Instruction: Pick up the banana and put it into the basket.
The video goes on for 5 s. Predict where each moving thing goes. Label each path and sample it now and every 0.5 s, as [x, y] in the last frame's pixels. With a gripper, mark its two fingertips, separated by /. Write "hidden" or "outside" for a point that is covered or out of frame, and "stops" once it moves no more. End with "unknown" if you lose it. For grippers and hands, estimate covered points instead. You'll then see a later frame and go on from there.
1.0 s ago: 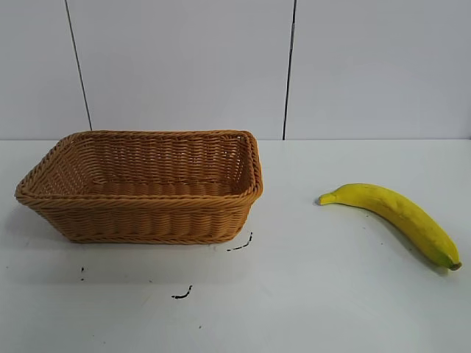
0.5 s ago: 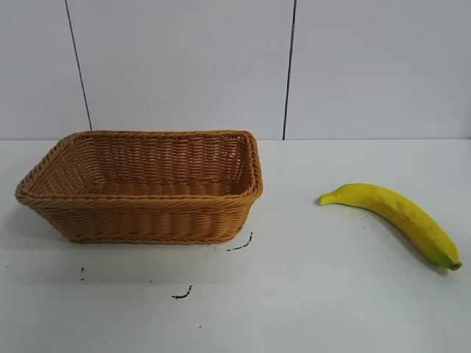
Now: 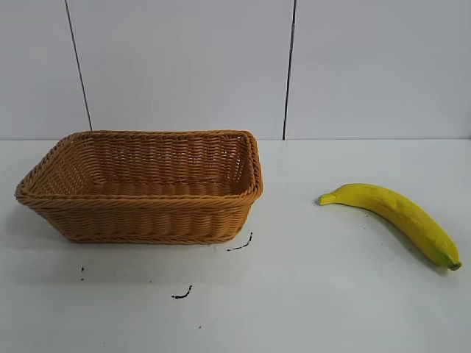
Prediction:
yellow banana: [399, 216] [399, 216] [399, 216] [399, 216] [399, 216] [399, 216] [399, 210] [397, 164] [390, 92] [318, 79] [223, 88]
black robot gripper: outside outside [431, 97]/[470, 79] [412, 125]/[463, 106] [395, 158]/[443, 138] [378, 210]/[422, 192] [379, 219]/[413, 202] [386, 170]/[413, 154] [380, 100]/[408, 86] [310, 89]/[336, 73] [219, 99]/[239, 82]

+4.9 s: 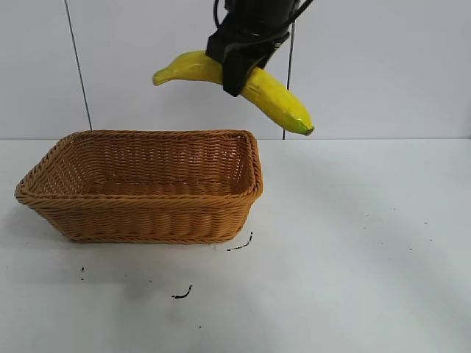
yellow banana: [237, 85] [149, 104] [150, 160] [148, 174] [147, 181] stops
black robot gripper: [233, 96]/[254, 79] [145, 115]/[160, 98] [139, 176]/[153, 160] [135, 166]/[150, 150] [143, 119]/[184, 103] [213, 81]/[271, 69] [311, 71]/[366, 67] [370, 76]/[429, 76] [414, 84]/[469, 82] outside outside

